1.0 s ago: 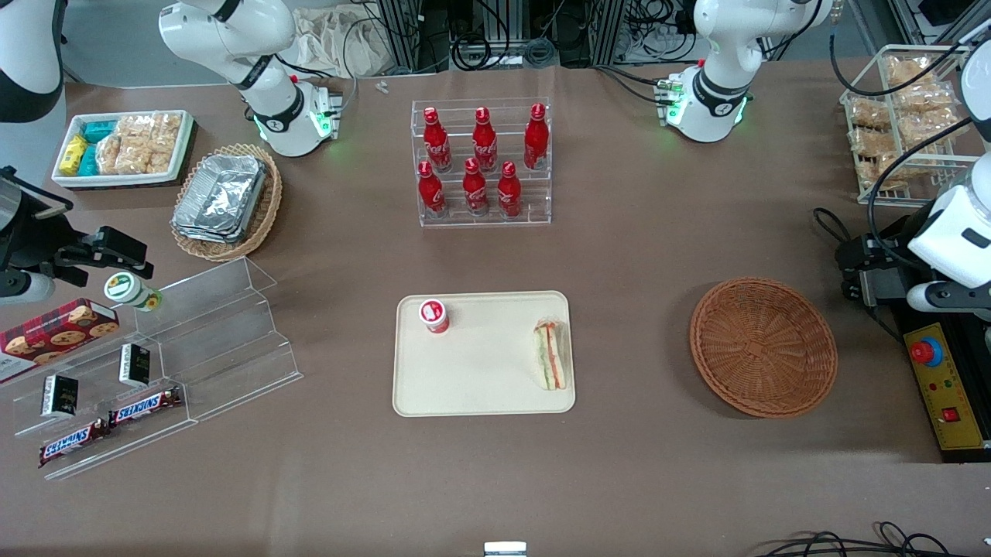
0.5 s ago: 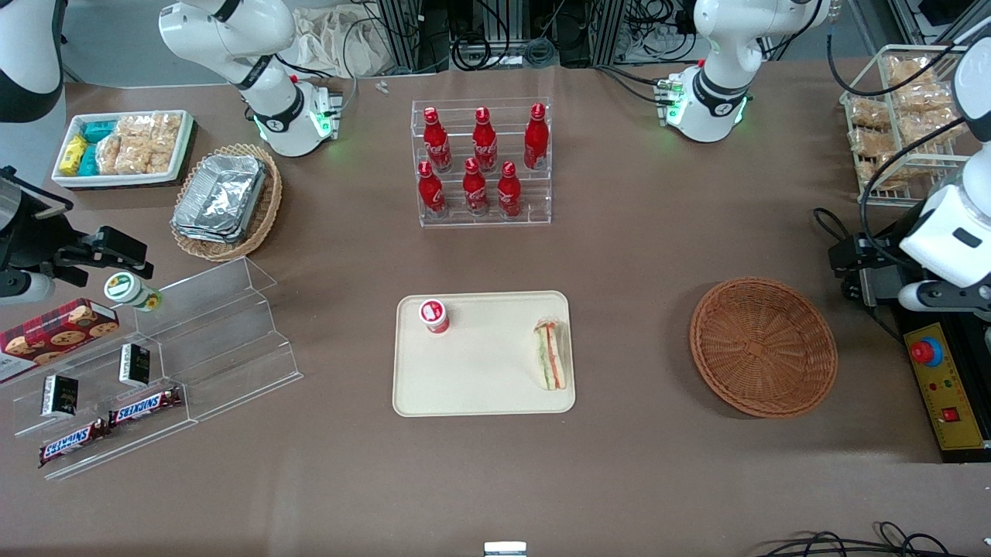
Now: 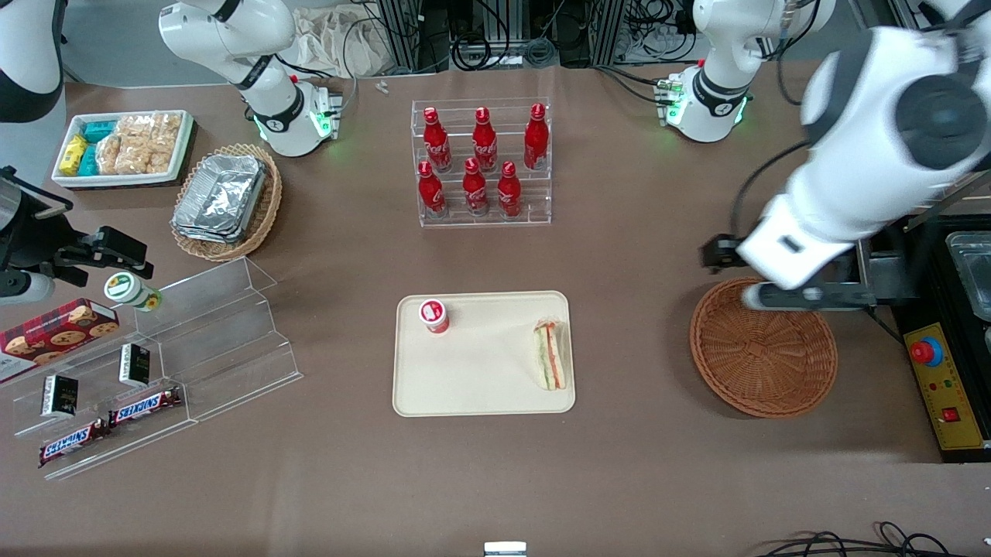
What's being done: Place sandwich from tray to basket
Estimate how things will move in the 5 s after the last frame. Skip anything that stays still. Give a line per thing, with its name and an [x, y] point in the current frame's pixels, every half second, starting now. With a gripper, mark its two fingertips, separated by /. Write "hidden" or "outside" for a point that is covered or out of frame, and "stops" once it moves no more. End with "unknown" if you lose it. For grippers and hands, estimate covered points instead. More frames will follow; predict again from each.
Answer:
wrapped triangular sandwich: [550, 354] [550, 354] [550, 354] [550, 354] [550, 354] [551, 354] [566, 348] [641, 314] [722, 313] [738, 325] [753, 337]
gripper: [710, 272]/[772, 272] [603, 304]/[657, 302] [554, 327]/[602, 320] [534, 343]/[579, 336] [525, 349]/[566, 343] [534, 351]/[558, 347] [553, 348]/[560, 347] [642, 317]/[649, 315] [725, 317]/[732, 314] [763, 329]/[769, 325] [771, 345]/[775, 341]

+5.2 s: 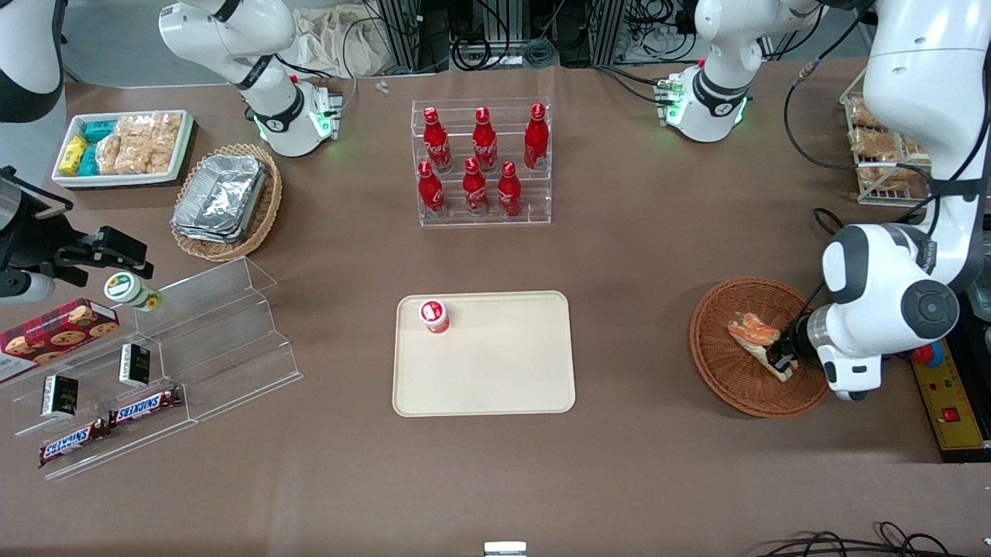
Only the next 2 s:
gripper: [770, 351]/[773, 346] [765, 359]/[769, 353] [764, 361]/[782, 338] [772, 324]/[813, 300] [800, 295]/[853, 287]

